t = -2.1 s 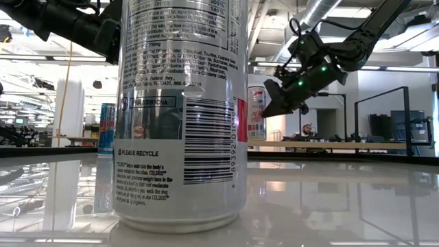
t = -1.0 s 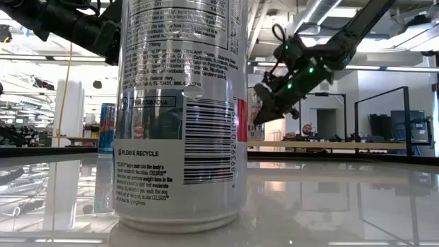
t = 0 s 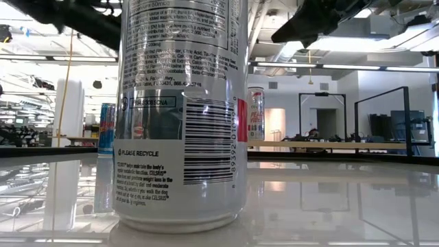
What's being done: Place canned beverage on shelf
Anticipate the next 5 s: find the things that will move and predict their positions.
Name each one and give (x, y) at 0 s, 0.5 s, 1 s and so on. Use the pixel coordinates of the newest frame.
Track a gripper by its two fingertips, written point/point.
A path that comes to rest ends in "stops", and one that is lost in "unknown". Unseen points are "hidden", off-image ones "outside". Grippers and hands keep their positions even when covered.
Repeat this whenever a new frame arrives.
robot's left gripper: (166, 64)/(172, 63) (197, 74)/(204, 72) (205, 101)/(214, 99) (205, 115)/(213, 114) (204, 105)/(208, 104) outside outside (175, 42)/(172, 35) (155, 98)/(163, 95) (152, 101)/(162, 99) (152, 100)/(166, 96)
robot's right gripper: (273, 40)/(273, 41) (271, 45)/(271, 46) (274, 50)/(274, 50) (273, 51)/(273, 51) (273, 52)/(273, 52) (265, 38)/(265, 39) outside (211, 30)/(209, 36) (212, 34)/(211, 41) stops

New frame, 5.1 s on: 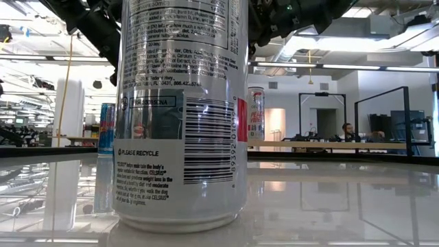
robot's left gripper: (156, 96)/(168, 92) (167, 77)/(163, 75) (160, 89)/(158, 87) (157, 97)/(155, 93) (156, 98)/(156, 94) (151, 101)/(158, 96) (141, 88)/(152, 86) (146, 88)/(159, 87) (160, 98)/(173, 96) (167, 91)/(179, 87) (169, 73)/(171, 73)
robot's right gripper: (213, 38)/(212, 44) (215, 41)/(213, 47) (216, 44)/(214, 49) (217, 44)/(215, 50) (217, 44)/(215, 50) (217, 44)/(215, 50) (217, 45)/(215, 51) (218, 47)/(216, 53) stops

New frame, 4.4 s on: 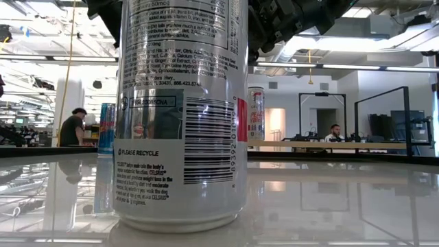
robot's left gripper: (163, 96)/(175, 93) (173, 71)/(178, 71) (163, 53)/(157, 43) (172, 72)/(162, 70) (172, 78)/(160, 75) (172, 98)/(158, 94) (168, 106)/(155, 103) (167, 106)/(168, 101) (176, 100)/(183, 97) (170, 102)/(180, 100) (170, 102)/(182, 99)

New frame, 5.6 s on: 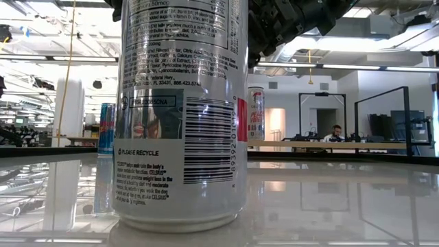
robot's left gripper: (172, 101)/(176, 101) (169, 103)/(166, 105) (160, 108)/(152, 106) (162, 107)/(153, 102) (166, 105)/(157, 99) (168, 104)/(160, 99) (170, 104)/(161, 98) (170, 104)/(162, 98) (172, 103)/(163, 98) (173, 103)/(164, 98) (167, 105)/(156, 101)
robot's right gripper: (220, 53)/(218, 59) (220, 53)/(218, 59) (220, 54)/(218, 59) (211, 58)/(210, 62) (202, 51)/(203, 57) (185, 71)/(188, 79) (183, 78)/(188, 84) (184, 84)/(191, 91) (185, 87)/(191, 93) (186, 87)/(191, 92) (186, 74)/(191, 81)

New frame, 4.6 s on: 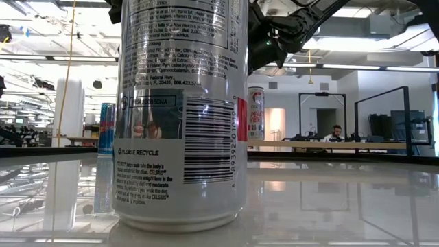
white Celsius can with orange lettering: hidden hidden (246, 36) (270, 68) (285, 99) (285, 111) stops
robot's left gripper: (173, 103)/(164, 98) (165, 104)/(155, 100) (165, 68)/(158, 59) (173, 68)/(166, 58) (175, 70)/(168, 61) (175, 71)/(169, 62) stops
robot's right gripper: (186, 87)/(191, 92) (188, 64)/(192, 71) (231, 9)/(230, 20) (275, 28)/(276, 35) (282, 74)/(283, 79) (284, 84)/(284, 88) (282, 89)/(282, 93) (282, 90)/(282, 93) (283, 92)/(283, 96) (288, 73)/(288, 79) outside/(276, 13)

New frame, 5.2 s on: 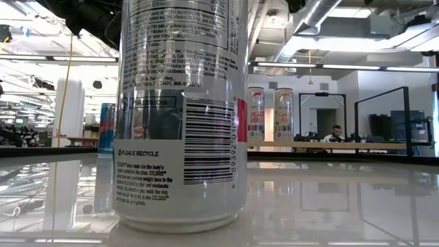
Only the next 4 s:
robot's left gripper: (174, 73)/(169, 63) (178, 64)/(166, 48) (206, 88)/(198, 78) (219, 103)/(215, 96) (223, 111)/(219, 102) (226, 93)/(206, 82) (226, 95)/(206, 84) (223, 101)/(204, 88) (221, 105)/(201, 94)
robot's right gripper: outside (268, 9)/(250, 29) (269, 11)/(253, 29) (264, 21)/(250, 35) (259, 61)/(250, 70) (260, 40)/(242, 51) (232, 56)/(215, 65) (222, 77)/(203, 84) (228, 84)/(210, 91)

